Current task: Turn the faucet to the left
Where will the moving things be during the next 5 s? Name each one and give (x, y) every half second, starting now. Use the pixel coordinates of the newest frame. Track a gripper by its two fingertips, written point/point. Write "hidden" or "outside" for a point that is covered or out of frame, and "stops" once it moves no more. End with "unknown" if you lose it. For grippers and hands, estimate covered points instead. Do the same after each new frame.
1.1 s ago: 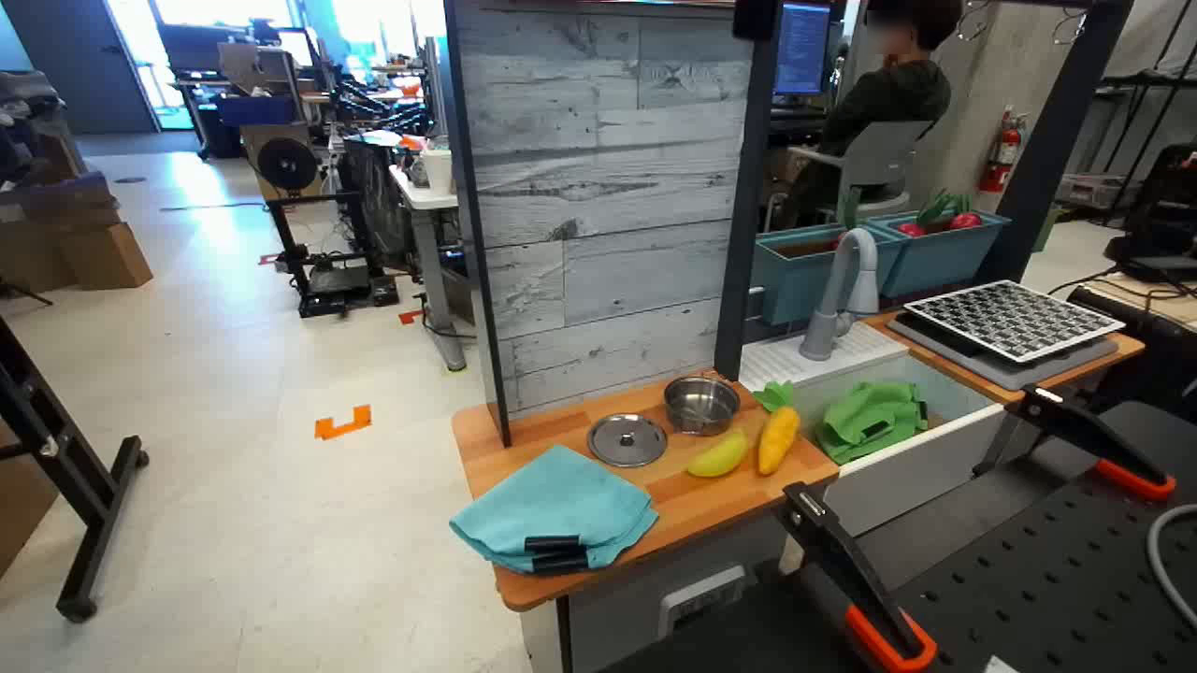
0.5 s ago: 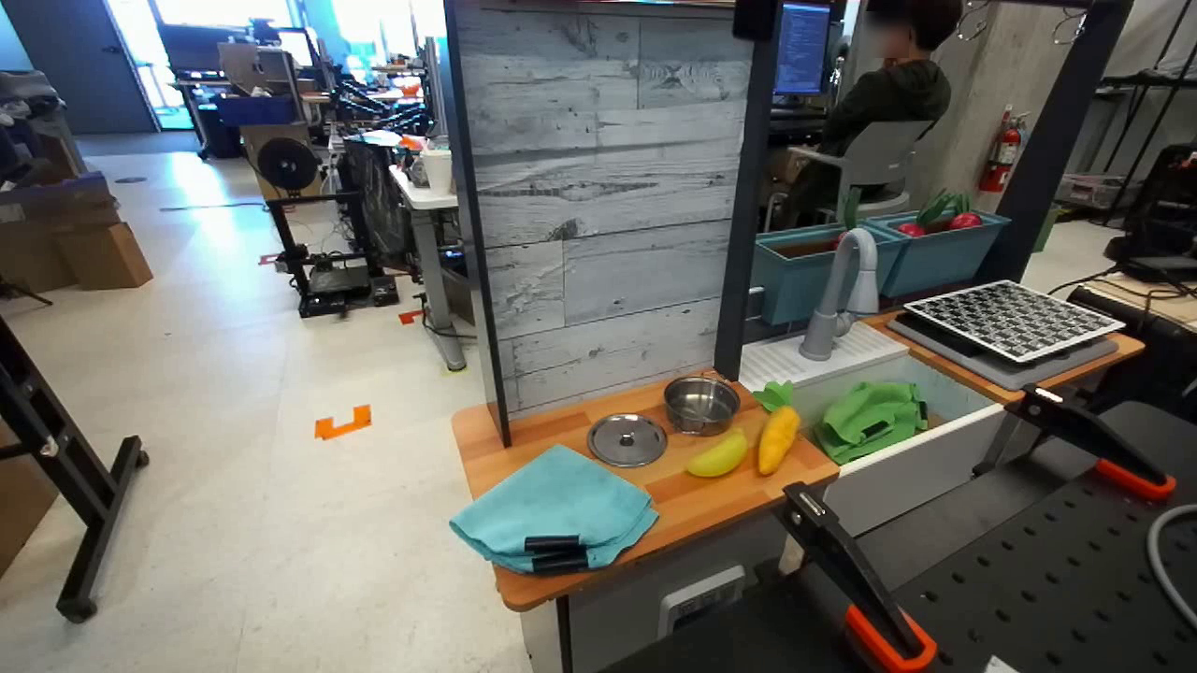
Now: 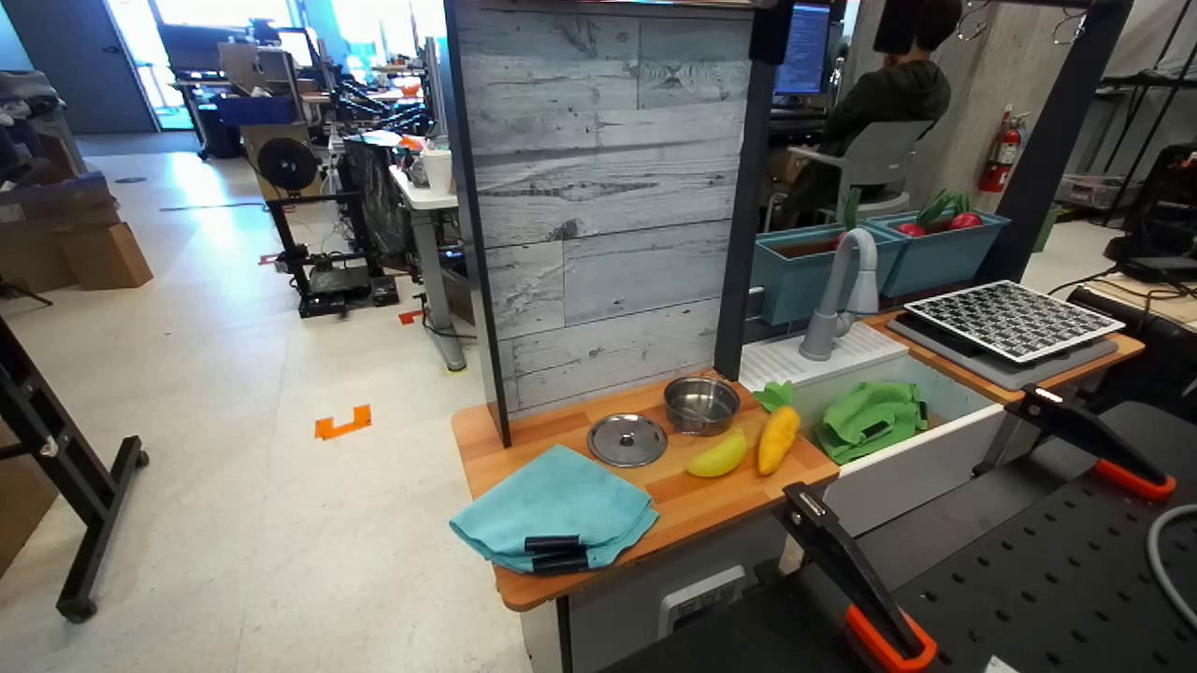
gripper: (889, 51)/(774, 62) (904, 128)/(808, 133) (896, 190)/(813, 189) (903, 241)/(830, 236) (909, 264)/(840, 259) (874, 280)/(841, 278) (863, 283)/(847, 282) (859, 283)/(842, 282) (839, 275)/(791, 267) (836, 268)/(772, 253) (836, 266)/(772, 250)

